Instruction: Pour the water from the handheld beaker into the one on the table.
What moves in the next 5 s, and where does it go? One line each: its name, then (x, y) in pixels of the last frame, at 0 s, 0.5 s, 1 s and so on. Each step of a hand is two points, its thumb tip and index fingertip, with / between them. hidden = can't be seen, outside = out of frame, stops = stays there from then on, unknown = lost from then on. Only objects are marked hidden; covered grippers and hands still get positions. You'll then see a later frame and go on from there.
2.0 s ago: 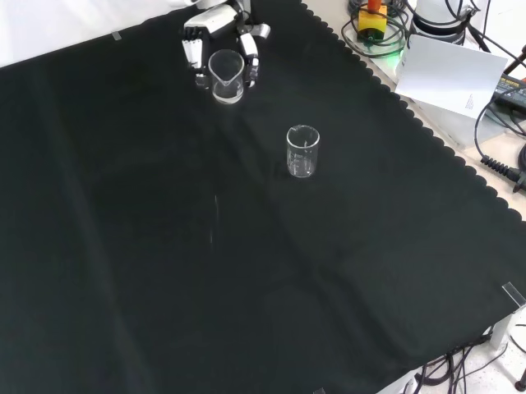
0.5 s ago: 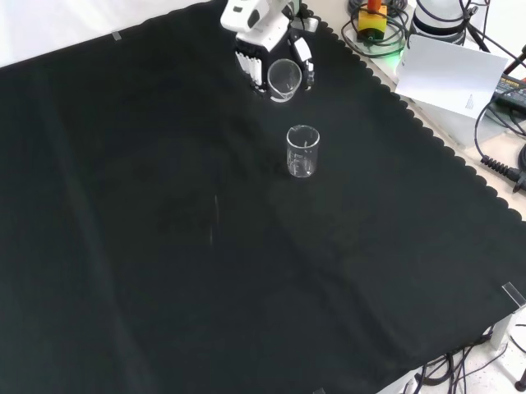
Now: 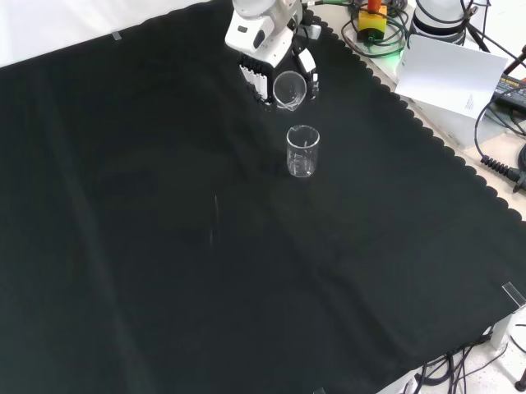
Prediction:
clear glass beaker with spout: (289, 89) (293, 96) (294, 102) (298, 103) (301, 104) (303, 106) (304, 108) stops
white five-fingered robot hand: (313, 97)/(268, 105) (316, 101)/(272, 113) (317, 103)/(275, 117) (321, 103)/(279, 119) (324, 103)/(282, 120) (326, 104)/(284, 122) (327, 106)/(285, 124) stops

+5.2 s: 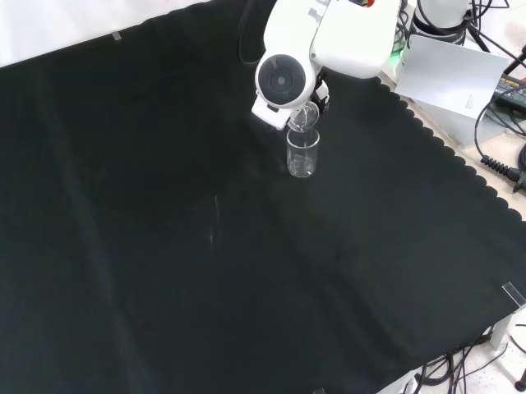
clear glass beaker with spout: (302, 111) (302, 112) (302, 113) hidden hidden hidden hidden hidden (305, 106) (302, 102) (296, 95)
white five-fingered robot hand: (325, 109)/(283, 126) (324, 110)/(283, 126) (324, 111)/(283, 126) (324, 111)/(283, 126) (324, 109)/(283, 125) (324, 109)/(283, 125) (324, 109)/(283, 125) (325, 109)/(284, 125) (326, 105)/(284, 123) (325, 100)/(281, 118) (318, 96)/(274, 110)

